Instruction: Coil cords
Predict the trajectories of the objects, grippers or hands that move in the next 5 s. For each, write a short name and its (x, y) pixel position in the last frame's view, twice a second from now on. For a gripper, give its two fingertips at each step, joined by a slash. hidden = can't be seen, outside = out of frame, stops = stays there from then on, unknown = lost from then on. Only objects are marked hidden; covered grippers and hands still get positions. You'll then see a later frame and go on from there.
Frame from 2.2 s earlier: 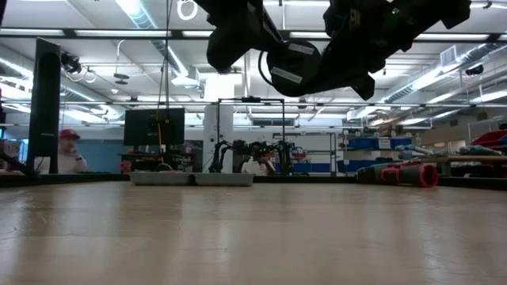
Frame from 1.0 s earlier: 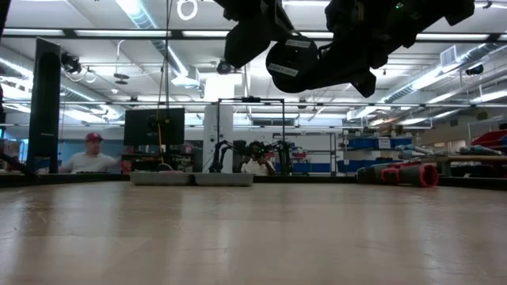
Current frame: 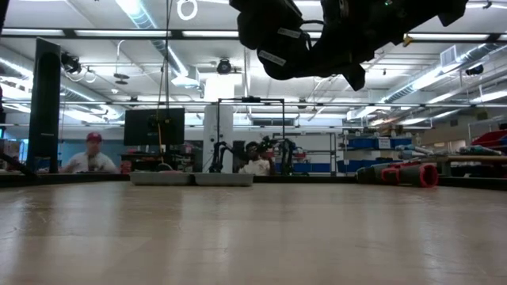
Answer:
black cord: (299, 32) (299, 40) (277, 83) (265, 150) (277, 149) (280, 150) (281, 150) (280, 150) (280, 150) (280, 151) (270, 143)
robot's left gripper: (299, 20)/(301, 26) (303, 24)/(305, 30) (299, 28)/(301, 34) (288, 19)/(290, 25) (274, 36)/(277, 40) (235, 126)/(235, 129) (230, 160)/(230, 165) (221, 174)/(219, 183) (217, 184)/(214, 194) (219, 196)/(218, 197) (210, 175)/(210, 175)
robot's right gripper: (293, 72)/(293, 72) (292, 71)/(292, 71) (286, 61)/(286, 61) (287, 64)/(287, 64) (298, 71)/(298, 71) (302, 73)/(302, 73) stops

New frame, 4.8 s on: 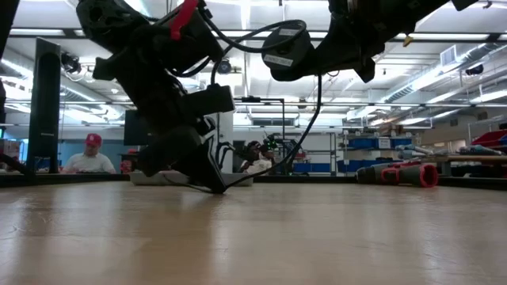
black spool with white labels: (288, 52) (289, 53) (291, 55) (294, 63) (297, 66) (303, 74) (298, 72) (294, 70) (289, 68) (280, 40) (275, 31)
black cord: (279, 152) (257, 129) (236, 101) (250, 54) (239, 68) (251, 41) (262, 37) (274, 34) (285, 30) (281, 18) (277, 15)
robot's left gripper: (222, 191)/(222, 191) (203, 145)/(203, 145) (197, 93)/(197, 93) (226, 33)/(226, 33) (206, 43)/(206, 43) (223, 11)/(223, 11) outside outside outside outside outside
robot's right gripper: (302, 71)/(302, 71) (304, 71)/(304, 71) (306, 74)/(306, 74) (310, 81)/(310, 81) (313, 84)/(313, 84) (319, 91)/(319, 91) (317, 92)/(317, 92) (308, 85)/(308, 85) (301, 85)/(301, 85) (285, 56)/(285, 56) (285, 56)/(285, 56)

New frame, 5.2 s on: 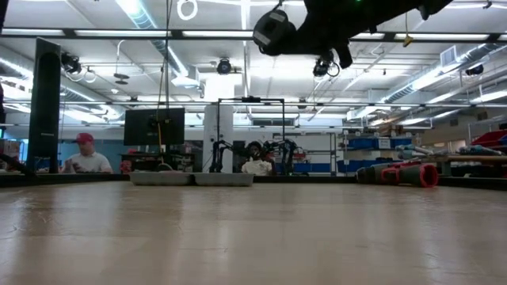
black spool with white labels: (274, 32) (279, 17) (288, 5) (301, 2) hidden hidden hidden hidden hidden hidden hidden
black cord: (276, 16) (268, 24) (293, 111) (318, 119) (322, 119) (321, 117) (320, 115) (319, 114) (304, 109) (281, 100) (263, 89)
robot's left gripper: outside outside outside (293, 24)/(293, 24) (298, 41)/(302, 38) (315, 50)/(327, 44) (315, 53)/(327, 45) (321, 45)/(332, 35) (327, 39)/(327, 39) (298, 34)/(298, 34) (275, 11)/(275, 11)
robot's right gripper: (282, 50)/(282, 50) (285, 36)/(285, 36) (295, 21)/(295, 21) (306, 27)/(306, 27) (309, 4)/(309, 4) outside outside outside outside outside (309, 9)/(309, 9)

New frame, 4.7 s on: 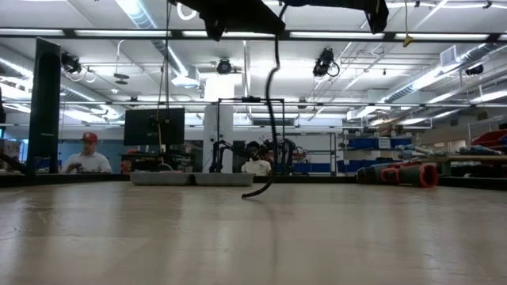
black spool with white labels: hidden hidden (301, 12) (302, 16) (304, 21) (305, 26) (304, 29) (302, 32) (303, 37) (303, 45) (302, 46)
black cord: (272, 97) (257, 83) (243, 70) (243, 74) (246, 82) (249, 89) (270, 93) (295, 95) (301, 103) (300, 113) (296, 115)
robot's left gripper: (284, 30)/(284, 30) (270, 14)/(270, 14) outside (274, 3)/(274, 3) (291, 17)/(292, 17) (296, 25)/(298, 27) (299, 19)/(302, 21) (305, 15)/(307, 16) (314, 1)/(317, 2) outside (279, 48)/(281, 44)
robot's right gripper: outside (311, 20)/(311, 20) (311, 34)/(311, 34) (311, 48)/(311, 48) (315, 54)/(315, 54) (317, 54)/(317, 54) (317, 54)/(317, 54) (313, 59)/(313, 59) (307, 55)/(307, 55) (315, 69)/(315, 69) (314, 69)/(314, 69)

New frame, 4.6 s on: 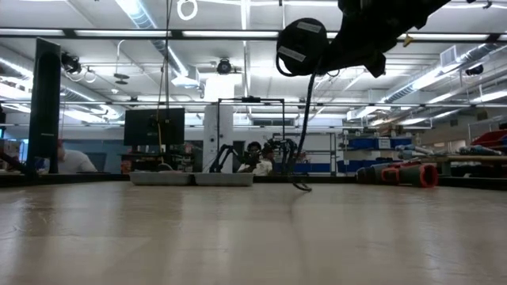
black cord: (299, 115) (295, 115) (292, 115) (289, 115) (285, 115) (281, 116) (284, 116) (284, 117) (283, 118) (263, 122) (250, 104)
robot's left gripper: outside (280, 78)/(283, 75) (275, 142)/(285, 143) (283, 123)/(299, 122) (300, 111)/(302, 111) (300, 116)/(302, 116) (296, 124)/(298, 124) (290, 136)/(292, 136) (282, 144)/(284, 145) (255, 138)/(255, 138) (247, 86)/(247, 86)

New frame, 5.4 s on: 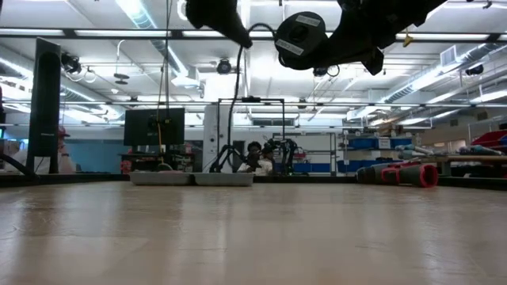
black spool with white labels: (301, 40) (300, 44) (299, 49) (298, 54) (292, 61) (287, 68) (291, 72) (295, 77) stops
black cord: (246, 83) (265, 65) (276, 65) (285, 64) (287, 61) (288, 57) (268, 81) (248, 106) (231, 125) stops
robot's left gripper: (249, 47)/(249, 47) (268, 26)/(268, 26) (280, 24)/(280, 24) (288, 21)/(288, 21) (287, 21)/(287, 21) (285, 20)/(288, 23) (287, 7)/(289, 10) (246, 35)/(249, 35) (198, 129)/(200, 130) (202, 143)/(208, 144) (217, 160)/(223, 164)
robot's right gripper: (313, 64)/(313, 64) (311, 67)/(311, 67) (309, 75)/(309, 75) (307, 78)/(307, 78) (293, 93)/(293, 93) (290, 90)/(290, 90) (295, 96)/(295, 96) (306, 103)/(306, 103) stops

